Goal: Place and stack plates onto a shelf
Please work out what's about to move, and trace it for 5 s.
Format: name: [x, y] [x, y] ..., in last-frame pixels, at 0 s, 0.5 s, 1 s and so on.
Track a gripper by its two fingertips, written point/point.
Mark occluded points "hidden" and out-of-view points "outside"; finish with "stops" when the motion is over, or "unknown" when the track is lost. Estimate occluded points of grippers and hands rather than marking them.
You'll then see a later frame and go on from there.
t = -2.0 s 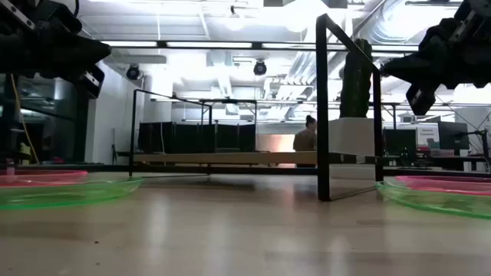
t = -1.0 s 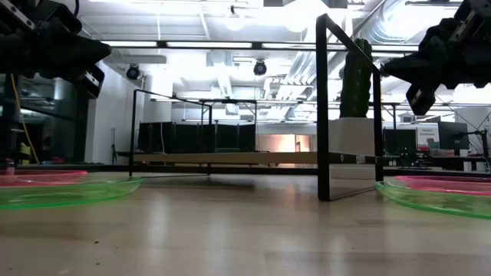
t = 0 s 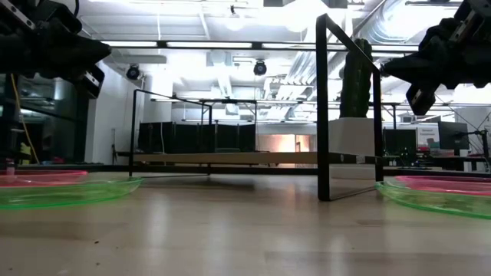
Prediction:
green translucent plate: [50, 192] [50, 192] [50, 192] [50, 192] [50, 192] [50, 192] [50, 192] [50, 192] [54, 193] [71, 184] [109, 162]
robot's left gripper: [110, 52]/[110, 52] [110, 52]/[110, 52] [110, 52]/[110, 52] [110, 52]/[110, 52] [110, 51]/[110, 51] [125, 27]/[125, 27] [152, 52]/[152, 52] [119, 125]/[111, 121] [125, 167]/[106, 169] [126, 186]/[105, 189] [124, 182]/[123, 182]
robot's right gripper: [386, 68]/[386, 69] [386, 68]/[386, 69] [386, 68]/[386, 69] [376, 73]/[376, 73] [376, 62]/[376, 62] [376, 60]/[376, 60] [378, 52]/[378, 52] [378, 52]/[378, 52] [377, 57]/[377, 57] stops

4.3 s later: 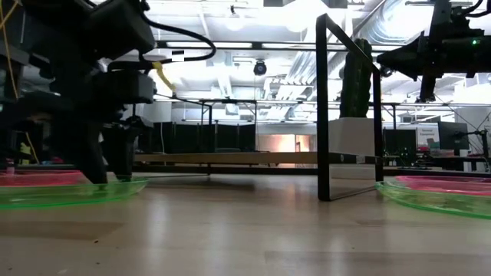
green translucent plate: [56, 193] [94, 171] [132, 148] [172, 128] [202, 126] [206, 133] [208, 135] [208, 133] [207, 133] [207, 141] [208, 148]
black-framed wooden shelf: [252, 138] [252, 138] [252, 138] [252, 138] [250, 138] [248, 139] [247, 139] [258, 137] [263, 136] stops
robot's left gripper: [126, 184]/[107, 188] [123, 186]/[115, 187] [131, 155]/[131, 155] [185, 83]/[185, 83] [190, 100]/[190, 100] [195, 121]/[195, 121] [193, 123]/[193, 123] [189, 118]/[189, 118] [189, 116]/[189, 116] [187, 116]/[189, 117] [208, 100]/[212, 100]

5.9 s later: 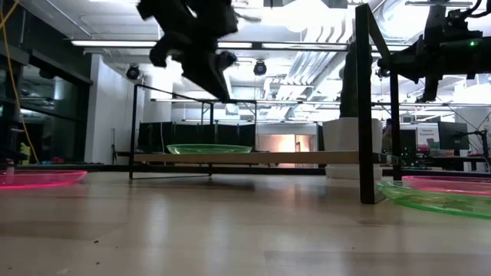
robot's left gripper: [225, 100]/[225, 100] [251, 128]/[251, 128] [255, 146]/[255, 146] [252, 148]/[252, 148] [247, 149]/[247, 149] [225, 47]/[225, 47] [196, 18]/[196, 18] [193, 27]/[193, 27] [195, 23]/[195, 23] stops
robot's right gripper: [378, 63]/[378, 63] [377, 67]/[377, 67] [376, 69]/[376, 69] [376, 69]/[376, 69] [376, 69]/[376, 69] [378, 45]/[378, 45] [383, 47]/[383, 47] [439, 55]/[439, 55] outside outside outside

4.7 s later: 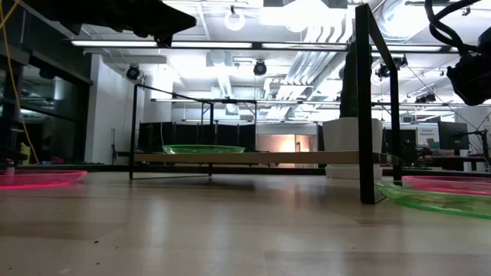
green translucent plate: [464, 199] [464, 199] [464, 199] [474, 164] [476, 192] [477, 203] [477, 203] [474, 201] [483, 194] hidden hidden

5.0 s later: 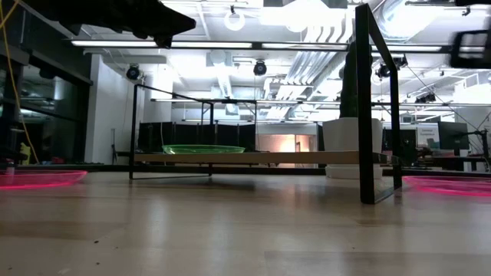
green translucent plate: hidden hidden [236, 2] [231, 84] [220, 129] [209, 128] [204, 135] [200, 140] [200, 148] stops
robot's left gripper: [195, 25]/[195, 25] [194, 24]/[194, 24] outside outside outside outside outside outside outside outside outside
robot's right gripper: outside outside outside [256, 77]/[256, 77] [243, 115]/[243, 115] [236, 111]/[236, 111] [232, 125]/[232, 125] [226, 121]/[231, 125] [231, 112]/[240, 118] [286, 72]/[293, 75] [318, 60]/[325, 61]

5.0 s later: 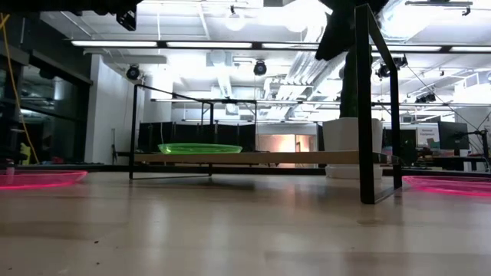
pink translucent plate: [27, 179] [27, 179] [27, 179] [27, 179] [27, 179] [27, 179] [27, 179] [26, 179] [29, 178] [46, 165] [93, 77]
robot's left gripper: outside outside outside [161, 26]/[157, 19] [75, 115]/[69, 112] [51, 157]/[45, 164] [46, 173]/[41, 182] [46, 174]/[41, 184] [44, 175]/[41, 179] [47, 167]/[46, 167] [55, 32]/[55, 32]
robot's right gripper: [318, 60]/[325, 61] [321, 17]/[326, 29] [303, 6]/[305, 18] [302, 2]/[304, 14] [302, 4]/[304, 15] [302, 7]/[304, 19] [302, 8]/[305, 20] [302, 10]/[305, 22] [302, 10]/[305, 22] [303, 12]/[305, 24] [303, 15]/[305, 27]

